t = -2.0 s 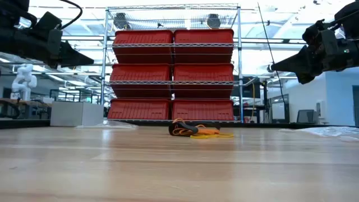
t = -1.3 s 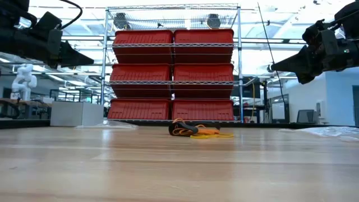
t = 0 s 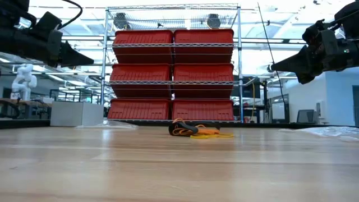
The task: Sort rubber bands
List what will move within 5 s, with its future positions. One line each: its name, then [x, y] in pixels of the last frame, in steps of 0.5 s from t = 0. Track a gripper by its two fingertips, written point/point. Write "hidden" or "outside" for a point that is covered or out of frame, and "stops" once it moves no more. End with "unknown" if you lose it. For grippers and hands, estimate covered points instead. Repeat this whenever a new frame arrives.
clear zip bag: [108, 125] [108, 125] [108, 125] [108, 125] [108, 125] [108, 125] [118, 124] [135, 117] [155, 107] [169, 97] [180, 90]
robot's left gripper: [94, 64]/[94, 64] [96, 54]/[96, 54] [99, 92]/[99, 92] [92, 112]/[92, 113] [95, 117]/[95, 121] [104, 127]/[103, 132] [113, 134]/[113, 134] [138, 110]/[138, 110] [153, 95]/[153, 95] [163, 79]/[163, 79] [172, 66]/[172, 66]
robot's right gripper: [271, 69]/[271, 69] [271, 69]/[271, 69] [271, 69]/[271, 69] [271, 69]/[271, 69] [271, 69]/[271, 69] [271, 69]/[271, 69] [271, 69]/[271, 69] [271, 69]/[271, 69] [271, 69]/[271, 69] [269, 50]/[269, 50] [262, 51]/[262, 51]

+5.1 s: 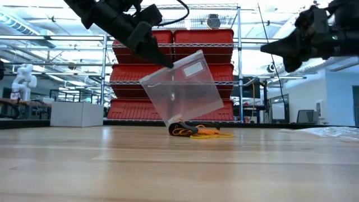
clear zip bag: [182, 89] [180, 91] [182, 91] [187, 87] [193, 79] [198, 60] [198, 44] [197, 36] stops
robot's left gripper: [172, 66]/[172, 66] [171, 68]/[171, 68] [172, 67]/[172, 67] [174, 63]/[174, 63] [176, 54]/[176, 53] [168, 33]/[166, 30] [159, 35]/[157, 31] [163, 28]/[161, 24] [166, 19]/[165, 16] stops
robot's right gripper: [258, 48]/[258, 49] [217, 51]/[218, 54] [192, 59]/[193, 62] [187, 61]/[187, 61] [194, 49]/[194, 49] [205, 25]/[205, 25] [206, 10]/[206, 10] [205, 6]/[205, 6] stops

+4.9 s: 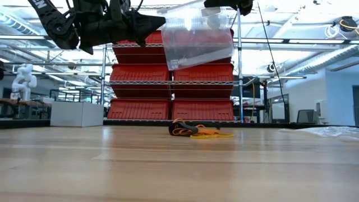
clear zip bag: [197, 34] [196, 36] [197, 36] [189, 76] [187, 86] [186, 89] stops
robot's left gripper: [166, 21]/[166, 20] [166, 18]/[165, 16] [166, 20]/[166, 20] [166, 53]/[166, 53] [167, 61]/[167, 61] [166, 63]/[166, 63] stops
robot's right gripper: [205, 5]/[205, 5] [205, 5]/[205, 5] [205, 11]/[206, 12] [200, 21]/[202, 25] [176, 49]/[178, 51] [167, 58]/[169, 59] [168, 58]/[168, 58] [181, 68]/[181, 68] [200, 66]/[200, 66] [211, 71]/[211, 71] [220, 74]/[220, 74]

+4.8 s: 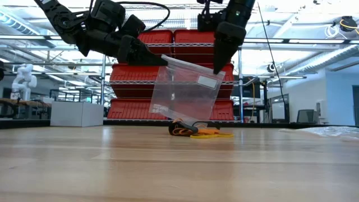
clear zip bag: [186, 89] [184, 90] [184, 90] [184, 90] [185, 90] [184, 90] [182, 91] [178, 91] [172, 92] [181, 90] [184, 89]
robot's left gripper: [167, 64]/[167, 64] [167, 64]/[167, 64] [167, 64]/[167, 64] [167, 64]/[167, 64] [167, 64]/[167, 64] [167, 64]/[167, 64] [167, 64]/[167, 64] [167, 65]/[167, 65] [166, 66]/[166, 66] [168, 63]/[168, 63] [180, 58]/[180, 58]
robot's right gripper: [218, 74]/[218, 74] [222, 75]/[222, 75] [218, 61]/[219, 60] [188, 57]/[188, 57] [186, 66]/[186, 66] [187, 65]/[187, 65] [184, 74]/[184, 74] [175, 80]/[175, 80] [182, 88]/[182, 87] [187, 85]/[187, 85] [177, 72]/[178, 72]

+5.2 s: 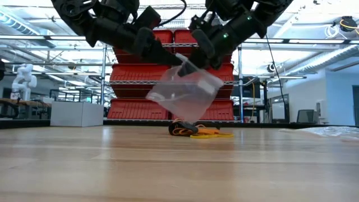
clear zip bag: [185, 89] [172, 85] [185, 86] [192, 90] [189, 93] [188, 93] [189, 93] [189, 93] [188, 93] [188, 94] [185, 94]
black rubber band bundle: [208, 127] [208, 127] [208, 127] [208, 127] [208, 127] [207, 127] [207, 123] [207, 120] [207, 124] stops
robot's left gripper: [181, 63]/[181, 63] [183, 57]/[183, 57] [182, 58]/[182, 58] [178, 67]/[178, 67] [177, 68]/[177, 68] [177, 69]/[177, 69] stops
robot's right gripper: [179, 74]/[180, 75] [181, 85]/[184, 86] [192, 70]/[196, 72] [213, 54]/[211, 57] [222, 114]/[218, 109] [218, 132]/[215, 126] [217, 128]/[217, 128] [214, 121]/[213, 119] [219, 124]/[217, 120] [219, 118]/[216, 114] [213, 123]/[211, 121]

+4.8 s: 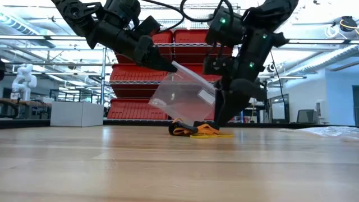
black rubber band bundle: [206, 126] [206, 126] [206, 126] [206, 126] [206, 106] [206, 80] [209, 76] [210, 74] [204, 74] [190, 73] [192, 88]
robot's left gripper: [176, 71]/[176, 71] [176, 71]/[176, 71] [176, 71]/[176, 71] [176, 71]/[176, 71] [176, 72]/[176, 72] [175, 72]/[175, 72] [176, 71]/[176, 71] [179, 66]/[179, 66] stops
robot's right gripper: [218, 125]/[216, 122] [212, 122]/[212, 122] [214, 111]/[213, 110] [217, 129]/[216, 127] [217, 121]/[217, 121] [218, 73]/[218, 73] [219, 71]/[219, 71] [220, 74]/[220, 74] [213, 74]/[213, 74] [196, 75]/[197, 75] [199, 72]/[200, 72]

